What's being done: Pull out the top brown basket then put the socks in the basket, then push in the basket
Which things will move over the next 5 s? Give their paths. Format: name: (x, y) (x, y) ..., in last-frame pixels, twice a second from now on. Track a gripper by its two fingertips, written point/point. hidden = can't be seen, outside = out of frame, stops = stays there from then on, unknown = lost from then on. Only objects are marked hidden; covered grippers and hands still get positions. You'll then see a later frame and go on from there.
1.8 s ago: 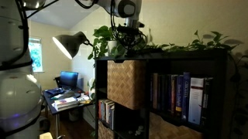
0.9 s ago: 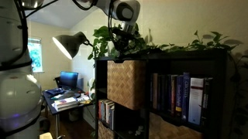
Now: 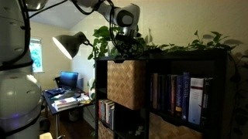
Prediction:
black sock: (152, 51) (152, 51) (152, 51) (152, 51) (152, 51) (152, 51) (152, 50) (148, 50) (139, 50) (131, 53) (126, 57)
gripper: (126, 60)/(122, 58) (130, 56)/(121, 53) (138, 50)/(128, 49) (147, 49)/(138, 50) (156, 50)/(146, 52) (157, 52)/(149, 53) (154, 53)/(151, 54) (147, 49)/(146, 49) (137, 49)/(136, 49) (129, 57)/(128, 57) (127, 60)/(126, 60)

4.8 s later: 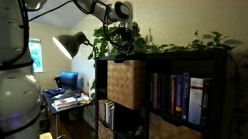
gripper: (127, 60)/(127, 60) (127, 60)/(125, 60) (129, 60)/(124, 57) (130, 53)/(123, 51) (126, 51)/(119, 51) (126, 52)/(119, 51) (119, 52)/(113, 51) (115, 61)/(112, 61) (116, 70)/(116, 70) (120, 69)/(120, 69) (122, 69)/(121, 69)

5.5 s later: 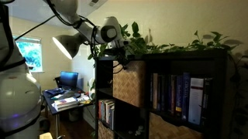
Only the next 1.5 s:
gripper: (125, 69)/(125, 69) (127, 69)/(126, 69) (122, 60)/(118, 59) (118, 51)/(110, 51)

